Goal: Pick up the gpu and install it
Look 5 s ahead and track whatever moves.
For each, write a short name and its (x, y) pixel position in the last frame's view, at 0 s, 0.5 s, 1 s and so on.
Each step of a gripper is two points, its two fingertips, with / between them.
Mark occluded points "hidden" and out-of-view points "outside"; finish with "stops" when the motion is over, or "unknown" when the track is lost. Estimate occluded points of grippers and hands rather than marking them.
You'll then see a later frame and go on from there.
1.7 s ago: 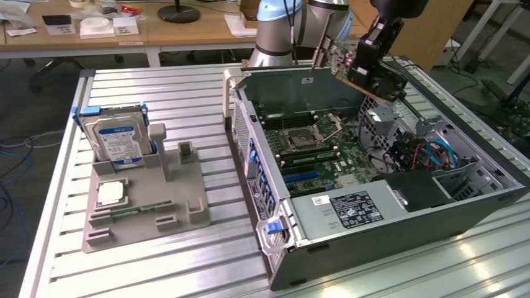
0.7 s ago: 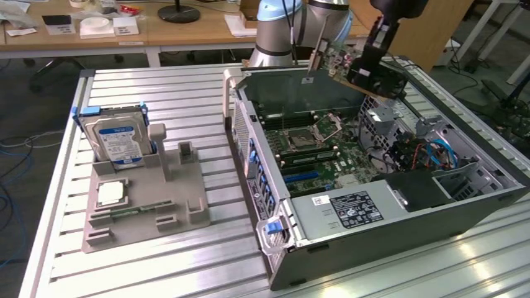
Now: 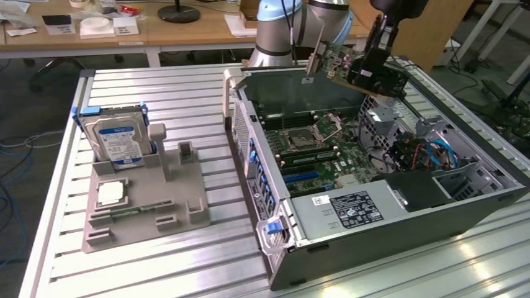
green graphics card: (359, 70) (360, 70) (361, 70) (362, 70) (361, 72) (361, 72) (360, 73) (359, 75) (358, 78) (357, 81) (356, 83)
gripper: (361, 80)/(360, 85) (360, 80)/(360, 85) (362, 80)/(363, 86) (363, 80)/(364, 86) (362, 80)/(364, 87) (361, 81)/(364, 87) (361, 81)/(365, 88) (362, 82)/(366, 88) (360, 85)/(364, 92) (357, 89)/(361, 96) (355, 91)/(360, 97)

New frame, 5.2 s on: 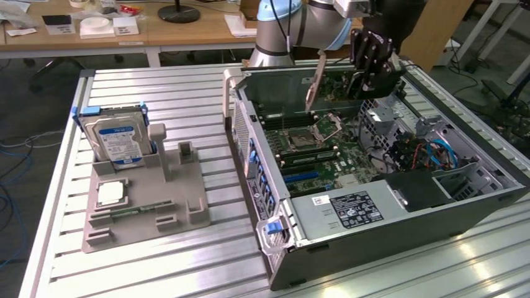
green graphics card: (355, 84) (352, 87) (349, 89) (344, 94) (339, 98) (337, 102) (334, 106) (331, 110) (328, 114) (324, 118) (320, 122)
gripper: (355, 92)/(359, 98) (354, 92)/(358, 99) (348, 95)/(353, 102) (340, 100)/(344, 106) (338, 104)/(342, 110) (337, 107)/(341, 114) (335, 111)/(339, 117) (331, 115)/(335, 122) (328, 119)/(332, 126) (325, 123)/(329, 129) (321, 127)/(325, 133)

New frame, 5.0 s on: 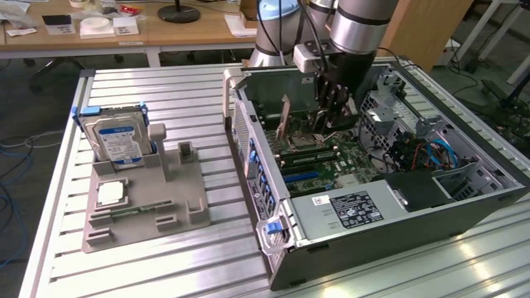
green graphics card: (320, 122) (319, 126) (317, 130) (315, 134) (314, 136) (315, 139) (316, 141) (316, 144) (315, 147) (314, 150) (314, 153)
gripper: (321, 127)/(325, 133) (322, 132)/(326, 138) (320, 135)/(324, 141) (316, 138)/(320, 145) (316, 141)/(319, 148) (316, 144)/(319, 151) (317, 148)/(321, 155) (316, 150)/(319, 157) (315, 152)/(318, 160) (313, 154)/(316, 161) (313, 159)/(317, 166)

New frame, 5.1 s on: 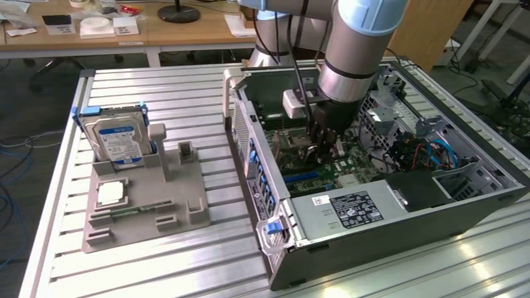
gripper: (313, 159)/(316, 166) (311, 162)/(315, 169) (311, 163)/(314, 170) (311, 163)/(314, 170) (311, 164)/(314, 171) (310, 164)/(313, 172) (310, 165)/(313, 172) (308, 166)/(311, 173) stops

